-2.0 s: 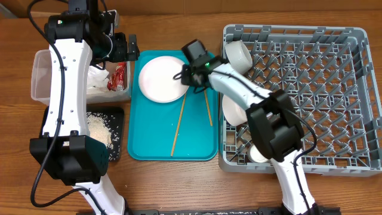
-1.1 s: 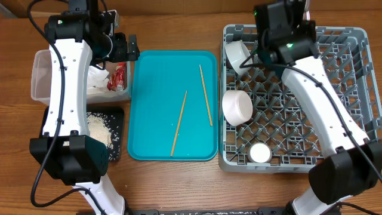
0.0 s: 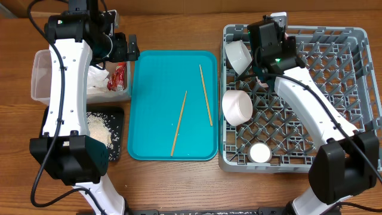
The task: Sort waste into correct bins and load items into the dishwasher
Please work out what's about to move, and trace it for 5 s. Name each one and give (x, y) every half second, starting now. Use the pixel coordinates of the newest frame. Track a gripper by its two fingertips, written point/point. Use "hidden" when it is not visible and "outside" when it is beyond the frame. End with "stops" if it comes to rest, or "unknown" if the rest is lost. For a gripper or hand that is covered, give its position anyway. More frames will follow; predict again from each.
wooden chopstick: (206, 96) (206, 96) (206, 96) (206, 96) (203, 99) (205, 81) (244, 65) (267, 90) (270, 109) (267, 117) (266, 123)
robot's right gripper: (276, 45)/(292, 44) (224, 29)/(247, 24) (184, 91)/(202, 86) (194, 93)/(208, 90) (198, 97)/(199, 97) (198, 75)/(198, 75) (249, 58)/(249, 58) (271, 87)/(271, 87) (268, 104)/(275, 104) (244, 68)/(256, 68) (178, 83)/(190, 83)

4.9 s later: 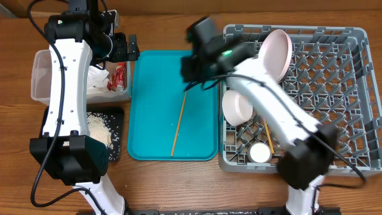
wooden chopstick: (179, 124) (179, 124) (180, 124) (215, 110) (258, 92) (265, 118) stops
robot's left gripper: (109, 58)/(139, 54) (109, 58)/(139, 54) (109, 58)/(139, 54) (109, 58)/(139, 54) (110, 58)/(139, 54) (110, 58)/(139, 54) (110, 58)/(139, 54) (109, 58)/(139, 54) (109, 58)/(139, 54) (109, 58)/(139, 54) (102, 30)/(133, 28)
robot's right gripper: (181, 75)/(195, 74) (184, 101)/(192, 100) (187, 103)/(192, 103) (194, 93)/(195, 93) (252, 43)/(252, 43) (261, 73)/(272, 72) (273, 45)/(313, 44) (293, 99)/(328, 100) (276, 122)/(306, 118) stops

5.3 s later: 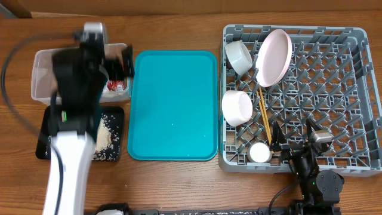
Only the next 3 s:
robot's left gripper: (96, 48)/(130, 49) (100, 103)/(133, 105) (104, 120)/(137, 123) (107, 125)/(139, 127) stops

